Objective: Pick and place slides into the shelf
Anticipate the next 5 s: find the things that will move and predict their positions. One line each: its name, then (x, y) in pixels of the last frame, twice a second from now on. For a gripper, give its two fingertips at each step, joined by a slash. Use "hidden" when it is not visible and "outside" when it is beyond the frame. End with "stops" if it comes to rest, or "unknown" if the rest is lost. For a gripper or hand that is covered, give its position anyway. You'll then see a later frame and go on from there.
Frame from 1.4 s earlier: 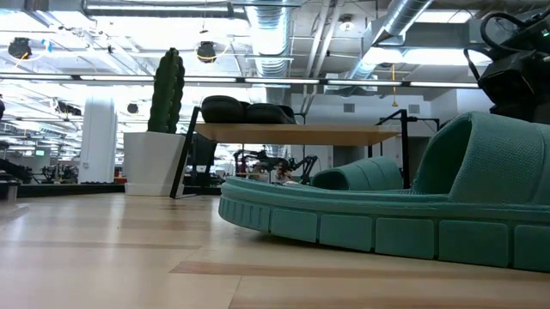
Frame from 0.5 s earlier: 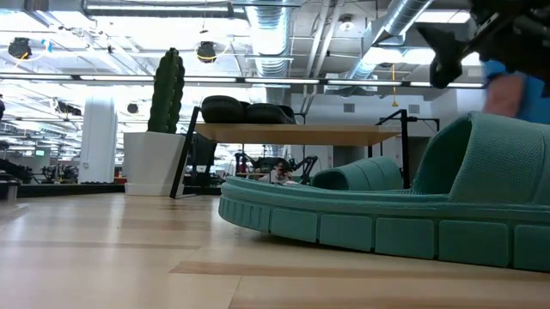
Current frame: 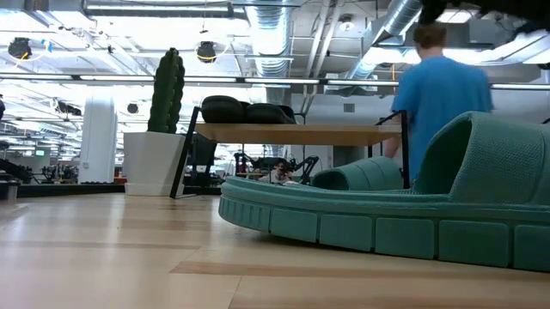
robot's left gripper: outside outside outside outside (192, 3)/(192, 3) (191, 6)/(191, 6) (189, 9)/(189, 9) (188, 11)/(188, 11) stops
robot's right gripper: outside (334, 37)/(334, 37) (304, 86)/(304, 86) (307, 121)/(307, 121) (297, 134)/(297, 134) (294, 137)/(294, 137) (279, 130)/(279, 130) (270, 125)/(270, 125) (304, 127)/(304, 127) (306, 133)/(306, 133) (300, 132)/(300, 132)

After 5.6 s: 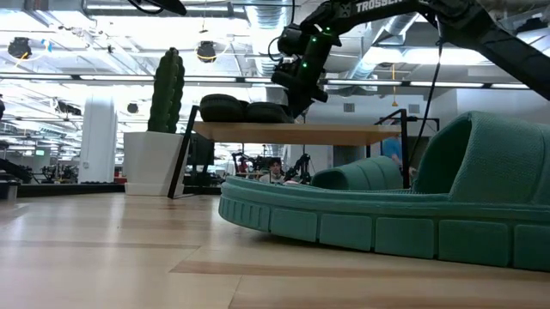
robot's left gripper: (186, 13)/(186, 13) (186, 13)/(186, 13) (182, 20)/(182, 20) (182, 20)/(182, 20) (182, 20)/(182, 20) (182, 20)/(182, 20) (180, 22)/(180, 22) (185, 2)/(185, 2) outside outside outside
robot's right gripper: (286, 128)/(286, 128) (273, 121)/(273, 121) (302, 133)/(302, 133) (302, 134)/(302, 134) (299, 140)/(299, 140) (289, 139)/(289, 139) (286, 137)/(286, 137) (292, 98)/(292, 98) (279, 33)/(279, 33) (304, 42)/(304, 42) (341, 74)/(341, 74)

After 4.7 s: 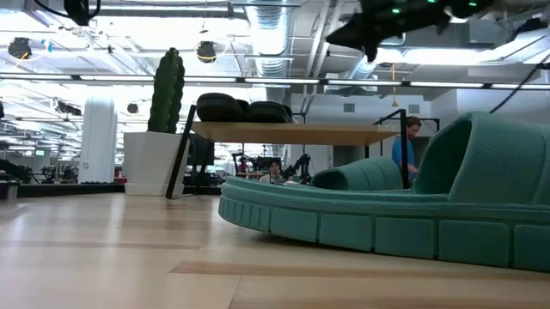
green slide sandal: (434, 202) (434, 202) (434, 202) (434, 202) (434, 202) (425, 202) (382, 204) (334, 213) (335, 226) (365, 232) (365, 232)
robot's left gripper: outside outside (142, 16)/(142, 16) (145, 2)/(145, 2) outside outside outside stops
robot's right gripper: (324, 50)/(324, 50) (351, 88)/(351, 88) (416, 79)/(416, 79) outside outside outside outside (466, 251)/(466, 251) (410, 237)/(410, 237) (389, 219)/(389, 219) (388, 84)/(388, 84)

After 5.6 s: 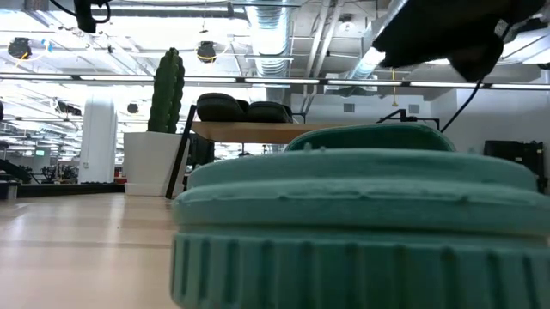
green slide sandal: (365, 232) (365, 232) (365, 232) (365, 232) (365, 232) (365, 232) (365, 232) (363, 232) (352, 219) (390, 215) (401, 208)
robot's right gripper: (369, 80)/(371, 91) (337, 30)/(337, 58) (217, 43)/(233, 61) outside outside (416, 102)/(418, 113) (455, 161)/(451, 170) (429, 169)/(427, 178) (406, 180)/(408, 187) (402, 194)/(406, 198) (379, 196)/(385, 199)

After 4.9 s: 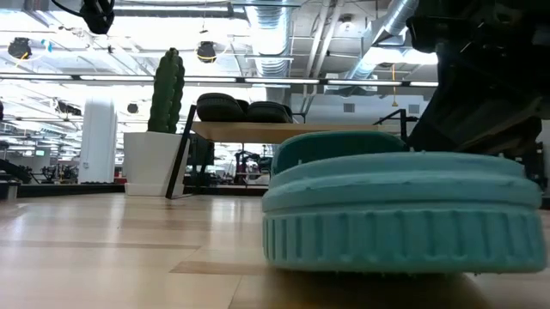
green slide sandal: (402, 208) (398, 209) (412, 216) (387, 142) hidden hidden (319, 3) (353, 5) (373, 18) (352, 60) (326, 91)
robot's left gripper: outside outside outside outside outside outside outside outside outside (141, 1)/(141, 1) (141, 1)/(141, 1)
robot's right gripper: (381, 196)/(388, 199) (372, 227)/(373, 227) (407, 200)/(408, 200) (369, 129)/(369, 130) (329, 5)/(329, 5) outside outside (362, 9)/(362, 9) (392, 19)/(392, 19) (353, 62)/(353, 62) (336, 105)/(336, 105)

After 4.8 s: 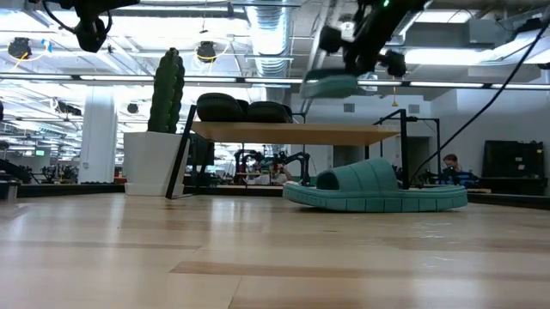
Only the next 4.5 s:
green slide sandal: (330, 85) (322, 97) (317, 106) (318, 106) (316, 108) (310, 112) stops
robot's right gripper: (341, 89)/(341, 89) (331, 113)/(331, 113) (330, 112)/(330, 112) (331, 113)/(331, 113) (331, 115)/(331, 115) (326, 128)/(328, 128) (324, 128)/(329, 129) (320, 127)/(329, 130) stops

